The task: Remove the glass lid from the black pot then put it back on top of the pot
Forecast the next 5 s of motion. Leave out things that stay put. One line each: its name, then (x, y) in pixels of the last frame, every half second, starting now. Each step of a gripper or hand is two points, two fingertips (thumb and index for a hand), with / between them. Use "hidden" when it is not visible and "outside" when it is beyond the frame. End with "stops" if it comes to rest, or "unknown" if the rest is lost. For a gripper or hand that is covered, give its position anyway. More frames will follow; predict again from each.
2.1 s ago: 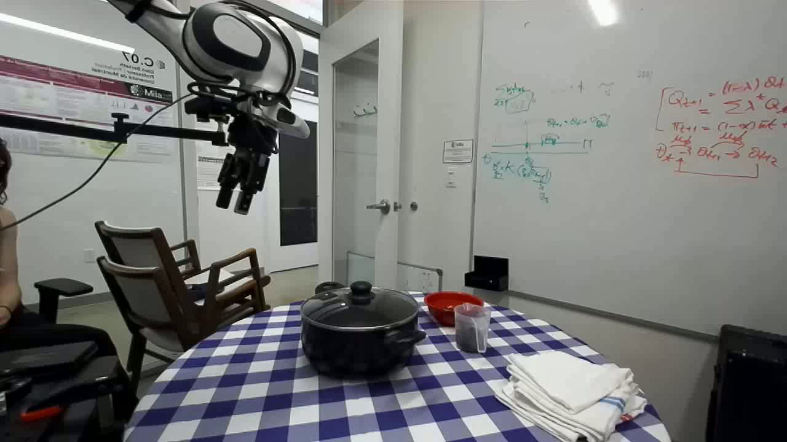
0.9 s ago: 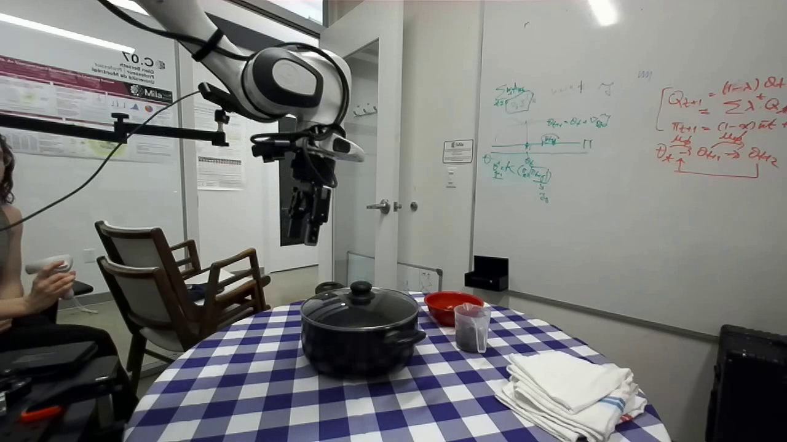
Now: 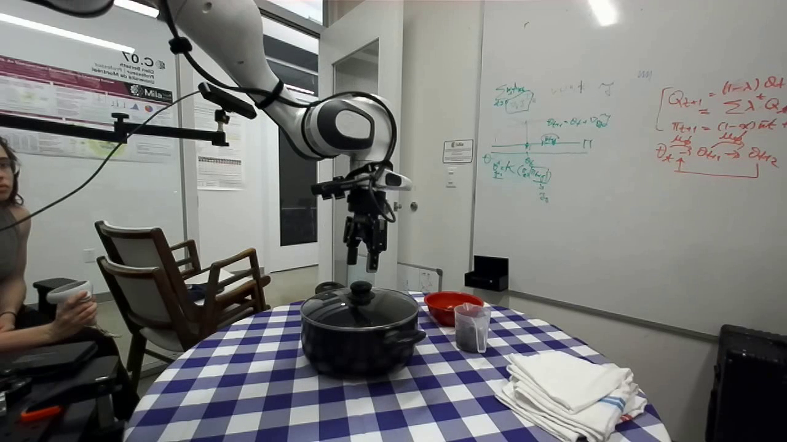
glass lid with black knob: (360, 308) (360, 308) (360, 308) (360, 308) (360, 308) (360, 308) (360, 308) (360, 296) (337, 300) (292, 323) (248, 347)
human hand: (85, 293)/(96, 306) (76, 293)/(87, 304) (65, 291)/(76, 302) (64, 298)/(75, 309) (61, 302)/(71, 313) (59, 303)/(68, 315) (56, 287)/(66, 297) (37, 246)/(47, 256) outside outside outside
gripper: (372, 274)/(353, 267) (382, 288)/(362, 278) (376, 290)/(355, 280) (370, 289)/(349, 278) (368, 296)/(347, 285) (366, 303)/(350, 293) (364, 297)/(353, 291) (363, 289)/(352, 283) (356, 251)/(345, 248) (303, 255)/(298, 250) (244, 315)/(248, 303)

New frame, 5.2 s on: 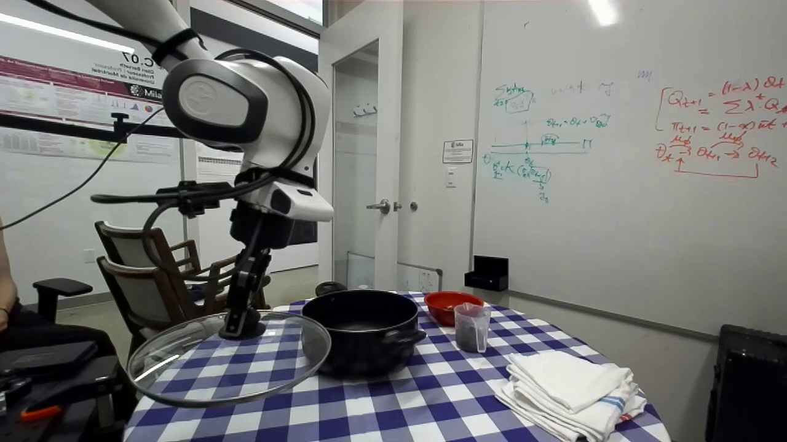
glass lid with black knob: (230, 356) (235, 390) (256, 409) (261, 420) (266, 432) (267, 435) (267, 435) (271, 432) stops
gripper: (232, 335)/(240, 319) (236, 371)/(248, 351) (253, 396)/(267, 374) (253, 424)/(269, 399) (255, 431)/(272, 405) (252, 432)/(281, 386) (248, 427)/(275, 385) (250, 419)/(263, 399) (252, 410)/(253, 409) (256, 417)/(273, 390) (264, 418)/(289, 374)

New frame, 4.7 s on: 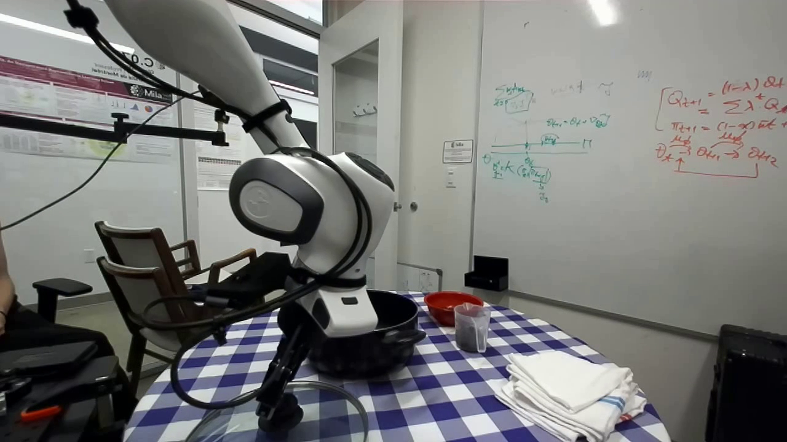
glass lid with black knob: (274, 432) (274, 432) (274, 431) (274, 430) (274, 427) (271, 409) (283, 339) (309, 270) (336, 262) (353, 271) (358, 280)
human hand: outside outside outside outside outside outside (10, 211)/(27, 225) (47, 229)/(62, 242) (75, 249)/(87, 260) (81, 261)/(91, 271) (78, 269)/(89, 278)
gripper: (262, 417)/(284, 380) (262, 419)/(287, 376) (260, 425)/(284, 384) (263, 421)/(276, 397) (263, 421)/(276, 397) (262, 398)/(276, 376) (273, 321)/(283, 310) (306, 246)/(306, 243) (335, 247)/(329, 245) (353, 257)/(344, 254) (357, 267)/(347, 263)

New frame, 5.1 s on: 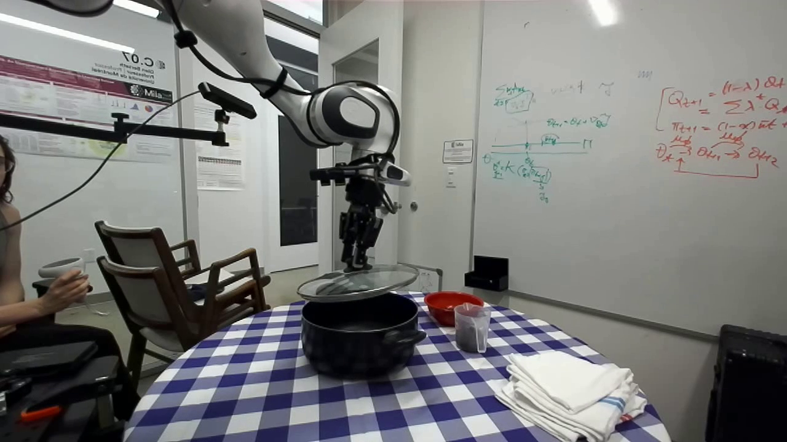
glass lid with black knob: (358, 281) (355, 289) (353, 293) (356, 298) (357, 301) (361, 301) (362, 303) stops
human hand: (77, 270)/(89, 279) (76, 277)/(86, 285) (74, 281)/(84, 291) (75, 284)/(85, 294) (76, 285)/(86, 295) (77, 284)/(87, 295) (76, 284)/(86, 295) (74, 285)/(84, 296) stops
gripper: (357, 268)/(347, 264) (355, 275)/(344, 270) (354, 280)/(342, 275) (356, 285)/(345, 280) (358, 288)/(347, 282) (362, 289)/(350, 283) (364, 290)/(353, 284) (362, 294)/(351, 288) (362, 294)/(350, 287) (362, 294)/(349, 287) (369, 289)/(346, 276)

